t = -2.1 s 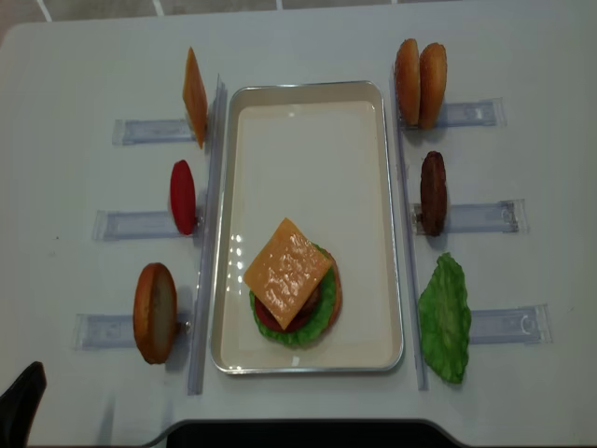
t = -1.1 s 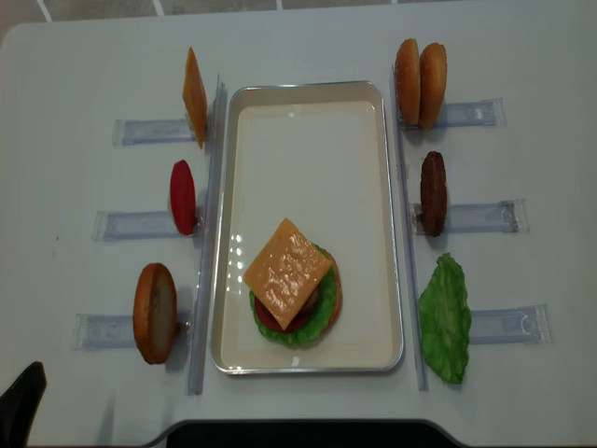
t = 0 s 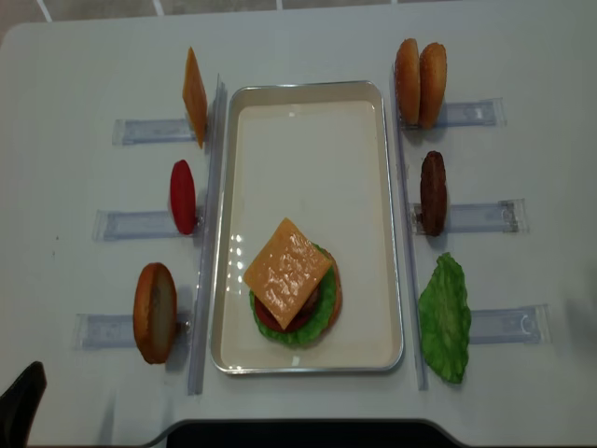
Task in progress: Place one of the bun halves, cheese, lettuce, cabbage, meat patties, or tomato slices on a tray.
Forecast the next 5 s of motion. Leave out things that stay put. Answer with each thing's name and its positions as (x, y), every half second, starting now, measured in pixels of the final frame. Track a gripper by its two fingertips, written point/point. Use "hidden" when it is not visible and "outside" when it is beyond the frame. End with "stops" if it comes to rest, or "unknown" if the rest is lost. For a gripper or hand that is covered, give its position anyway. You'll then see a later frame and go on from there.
right gripper: outside outside (587, 28)/(586, 79) outside outside (527, 14)/(576, 21) (474, 12)/(522, 15) (464, 12)/(511, 19) (440, 17)/(489, 23) (414, 17)/(460, 21) (396, 38)/(440, 42)

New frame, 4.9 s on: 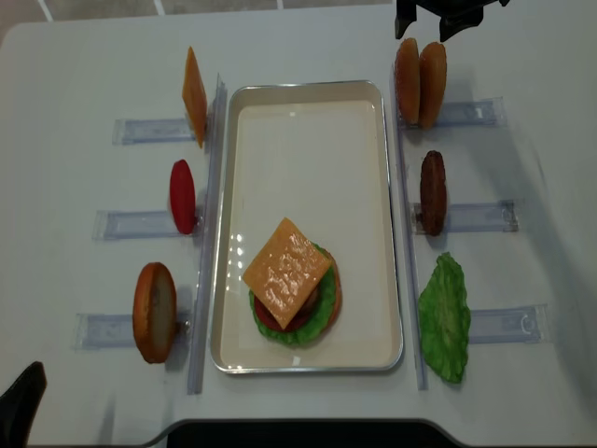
sesame top bun: (408, 81) (408, 81) (408, 81) (408, 82) (408, 82) (409, 81) (409, 77) (404, 58) (393, 31) (390, 15) (395, 27)
right gripper: (397, 36)/(442, 40) (386, 44)/(429, 48) (387, 46)/(427, 50) (391, 55)/(425, 57) (395, 63)/(424, 64) (397, 66)/(423, 66) (397, 62)/(423, 62) (392, 39)/(418, 40) (383, 19)/(410, 20) outside outside

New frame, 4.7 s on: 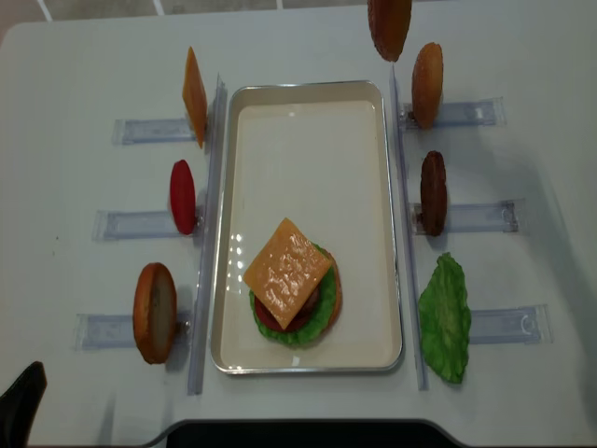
sesame top bun: (389, 12) (400, 39) (399, 75) (387, 128) (345, 174) (298, 209) (274, 239) (269, 250) (275, 250) stops
right gripper: outside (392, 13)/(427, 21) (387, 42)/(423, 50) (377, 99)/(414, 109) (339, 146)/(375, 158) (292, 183)/(326, 196) (268, 214)/(300, 226) (263, 224)/(295, 236) (269, 224)/(300, 235) stops

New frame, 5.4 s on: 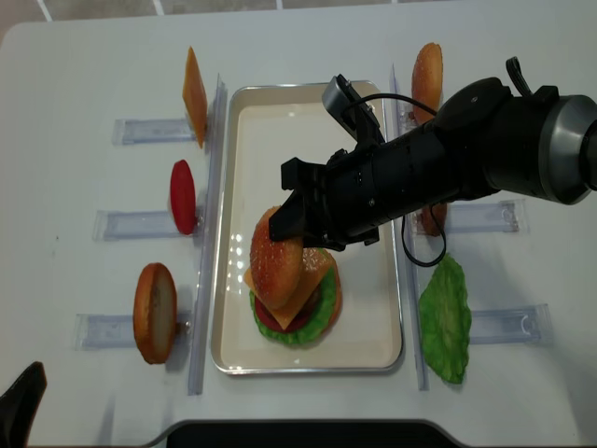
sesame top bun: (276, 258) (273, 265) (273, 265) (276, 264) (280, 265) (284, 267) stops
right gripper: (271, 231)/(300, 242) (269, 238)/(298, 249) (269, 237)/(298, 249) (270, 231)/(302, 246) (279, 229)/(312, 243) (288, 227)/(323, 241) (298, 219)/(335, 231) (318, 183)/(360, 192) (361, 149)/(408, 153) (438, 113)/(486, 118) (525, 85)/(571, 94)

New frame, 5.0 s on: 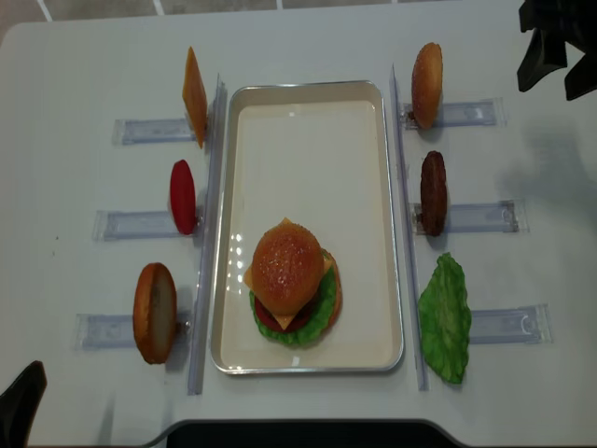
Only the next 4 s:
right gripper: (521, 84)/(568, 93) (565, 96)/(595, 106) (576, 109)/(595, 118) (595, 143)/(595, 153) outside outside outside outside outside

